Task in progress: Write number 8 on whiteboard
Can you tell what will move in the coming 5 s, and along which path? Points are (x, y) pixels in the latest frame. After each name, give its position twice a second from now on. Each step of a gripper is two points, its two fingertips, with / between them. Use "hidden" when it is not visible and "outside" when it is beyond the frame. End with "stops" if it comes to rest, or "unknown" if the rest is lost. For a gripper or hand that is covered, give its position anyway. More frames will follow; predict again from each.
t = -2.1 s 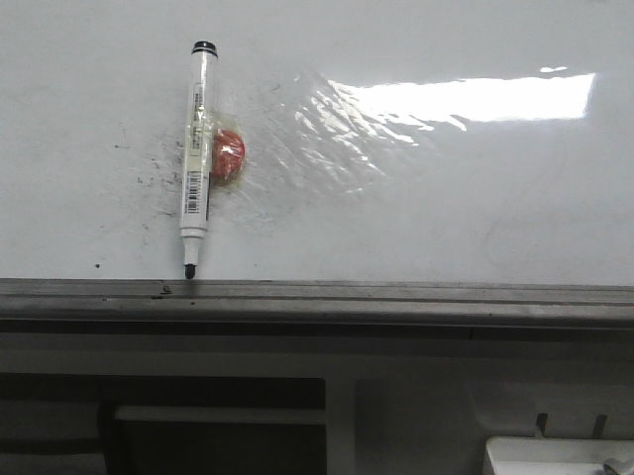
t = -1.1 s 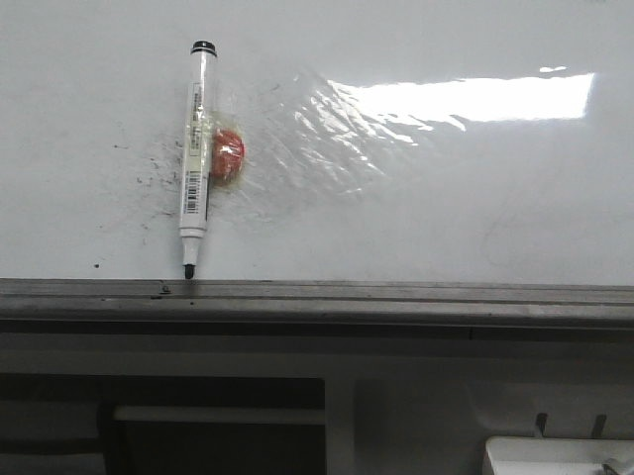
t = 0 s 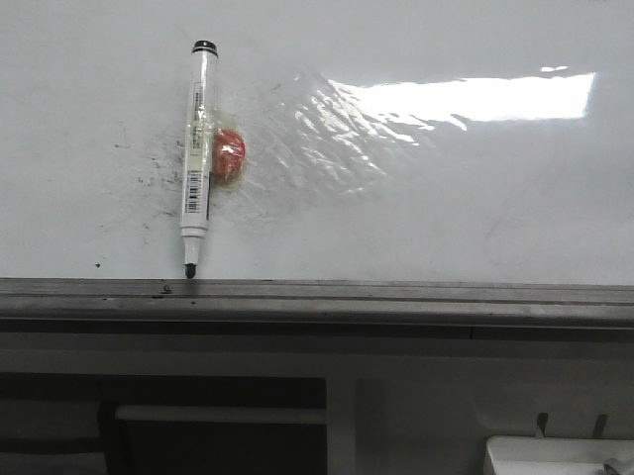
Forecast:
white marker with red magnet: (202, 155) (202, 155) (202, 155) (231, 121) (267, 78) (297, 45) (303, 46) (324, 31) (439, 18) (554, 5) (592, 16)
left gripper: outside (79, 158)/(14, 170) (193, 196)/(126, 200) (234, 184)/(179, 182) (257, 160)/(217, 152) (277, 142)/(249, 130) (282, 146)/(253, 133) (282, 131)/(254, 119) outside outside outside

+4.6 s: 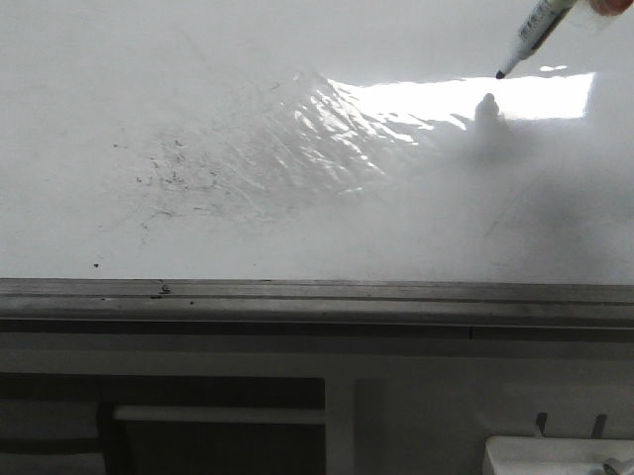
white marker with red magnet: (577, 2) (596, 20) (603, 43) (568, 66) (568, 7) (548, 2) hidden (388, 129) (387, 139) (385, 155) (365, 140)
left gripper: outside outside outside outside outside outside outside (256, 247)/(254, 176) (296, 264)/(290, 202) (363, 291)/(350, 245) (366, 252)/(347, 221)
right gripper: outside outside (596, 10)/(609, 13) (541, 47)/(557, 55) outside outside outside (357, 42)/(381, 49) (355, 47)/(380, 55) (351, 57)/(377, 65) outside

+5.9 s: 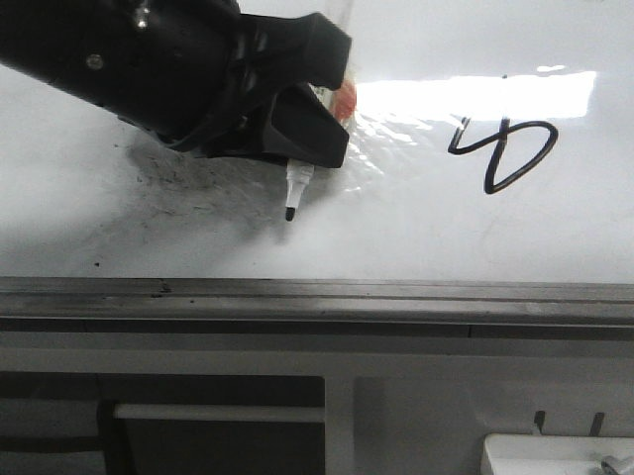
white marker with red magnet: (323, 99) (321, 97) (327, 93) (330, 93) (330, 93) (331, 93) (335, 93) (333, 93) (330, 93) (325, 93) (322, 93)
left gripper: (343, 150)/(312, 148) (342, 148)/(311, 146) (367, 105)/(287, 117) outside outside outside outside outside outside outside outside

